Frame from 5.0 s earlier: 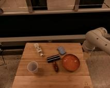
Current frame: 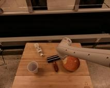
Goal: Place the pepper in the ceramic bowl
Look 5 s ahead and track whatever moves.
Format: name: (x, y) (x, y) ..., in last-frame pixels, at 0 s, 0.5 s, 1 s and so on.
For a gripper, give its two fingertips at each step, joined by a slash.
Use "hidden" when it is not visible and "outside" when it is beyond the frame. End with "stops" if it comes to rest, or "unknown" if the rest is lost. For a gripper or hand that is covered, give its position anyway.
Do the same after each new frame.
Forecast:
robot gripper: (64, 64)/(59, 58) (64, 64)/(58, 58) (63, 64)/(57, 58) (62, 65)/(56, 59) (62, 65)/(55, 59) (61, 65)/(54, 59) (61, 66)/(54, 60) (60, 66)/(53, 60) (59, 66)/(52, 61) stops

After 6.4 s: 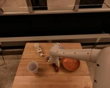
dark red pepper: (56, 67) (56, 66) (57, 65) (58, 64) (59, 63) (60, 61) (61, 60) (61, 59) (62, 58) (63, 58) (64, 57)
orange ceramic bowl: (71, 63) (71, 63) (71, 63) (72, 63) (72, 63) (72, 63) (72, 63) (72, 63) stops
robot gripper: (58, 67)/(48, 64) (59, 66)/(50, 63) (60, 65)/(51, 62) (61, 64)/(53, 61) (61, 62)/(55, 60) (62, 61)/(56, 59) (63, 60)/(58, 58) (64, 59)/(59, 57) (65, 58)/(61, 57) (66, 58)/(62, 56) (67, 57)/(63, 55)

